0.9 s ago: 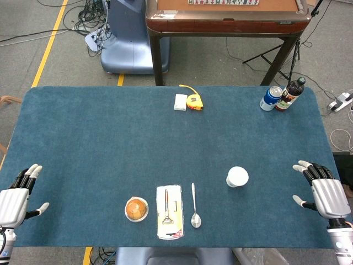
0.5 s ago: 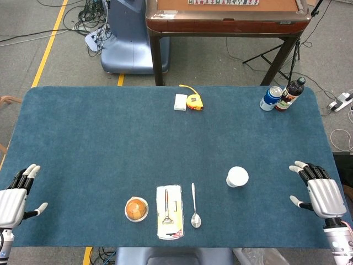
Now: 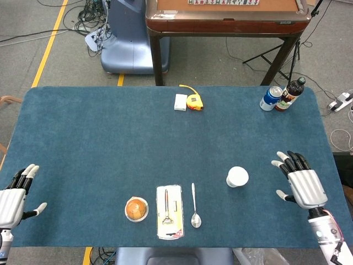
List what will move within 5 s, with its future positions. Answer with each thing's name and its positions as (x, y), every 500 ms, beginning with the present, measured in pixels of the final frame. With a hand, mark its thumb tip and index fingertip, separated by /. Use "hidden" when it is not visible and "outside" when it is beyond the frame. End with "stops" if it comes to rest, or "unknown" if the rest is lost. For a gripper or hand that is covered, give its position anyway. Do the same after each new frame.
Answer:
white paper cup: (237, 177) (237, 177) (237, 177) (237, 177) (237, 177) (237, 179) (236, 179) (240, 177) (245, 176) stops
right robot hand: (277, 191)/(272, 162) (261, 188)/(253, 160) (249, 187)/(239, 160) (242, 187)/(231, 161) (239, 188)/(230, 166) (238, 188)/(233, 170) (236, 187)/(234, 170) (242, 187)/(238, 165) (248, 186)/(242, 160) (254, 185)/(245, 158) (253, 189)/(242, 165)

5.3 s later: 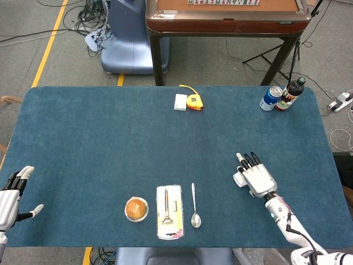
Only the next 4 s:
white paper cup: (248, 175) (248, 178) (242, 180) (235, 181) (233, 182) (237, 181) (240, 180) stops
right robot hand: (250, 192)/(238, 169) (247, 189)/(237, 169) (239, 189)/(235, 173) (232, 190)/(230, 174) (230, 191)/(229, 175) (234, 191)/(231, 170) (247, 190)/(245, 162) (269, 190)/(269, 158) (295, 194)/(299, 161)

